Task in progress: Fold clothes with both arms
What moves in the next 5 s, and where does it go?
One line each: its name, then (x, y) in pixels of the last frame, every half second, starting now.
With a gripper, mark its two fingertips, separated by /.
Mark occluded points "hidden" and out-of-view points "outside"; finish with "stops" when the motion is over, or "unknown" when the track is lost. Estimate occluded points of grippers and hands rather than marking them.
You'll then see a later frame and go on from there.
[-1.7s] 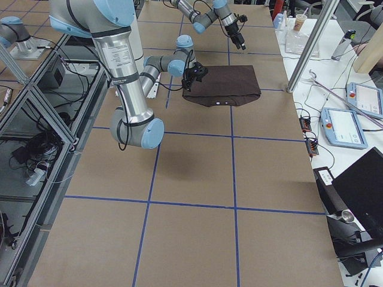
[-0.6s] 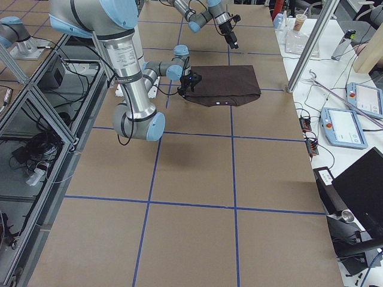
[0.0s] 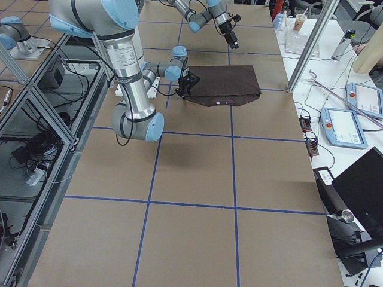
dark brown shirt: (223, 85) (221, 86) (220, 87) (217, 87) (213, 88) (210, 89) stops
robot's left gripper: (233, 49)/(237, 49) (233, 49)/(237, 49) (233, 49)/(237, 48) (222, 52)/(227, 51) (193, 59)/(197, 61) (177, 62)/(181, 65) (172, 65)/(176, 68) (170, 67)/(173, 70) (170, 69)/(172, 71) (172, 69)/(172, 70) (174, 67)/(174, 67)
robot's right gripper: (189, 95)/(184, 99) (187, 96)/(184, 99) (185, 96)/(185, 96) (181, 96)/(180, 96) (172, 94)/(172, 94) stops

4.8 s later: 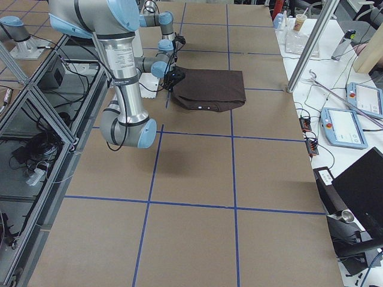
dark brown shirt: (208, 90) (206, 89) (205, 88) (210, 88) (215, 88) stops
robot's left gripper: (174, 68)/(174, 68) (170, 64)/(170, 64) (169, 54)/(169, 54) (189, 52)/(189, 52) (212, 55)/(213, 55) (240, 56)/(243, 59) (242, 45)/(244, 50) (241, 19)/(239, 24) outside outside outside
robot's right gripper: (171, 92)/(171, 92) (170, 90)/(170, 90) (172, 82)/(172, 82) (194, 79)/(194, 79) (216, 85)/(215, 85) (247, 90)/(241, 96) (257, 94)/(250, 104) (261, 122)/(256, 135) (260, 159)/(259, 178) (228, 165)/(229, 185) (219, 166)/(219, 186)

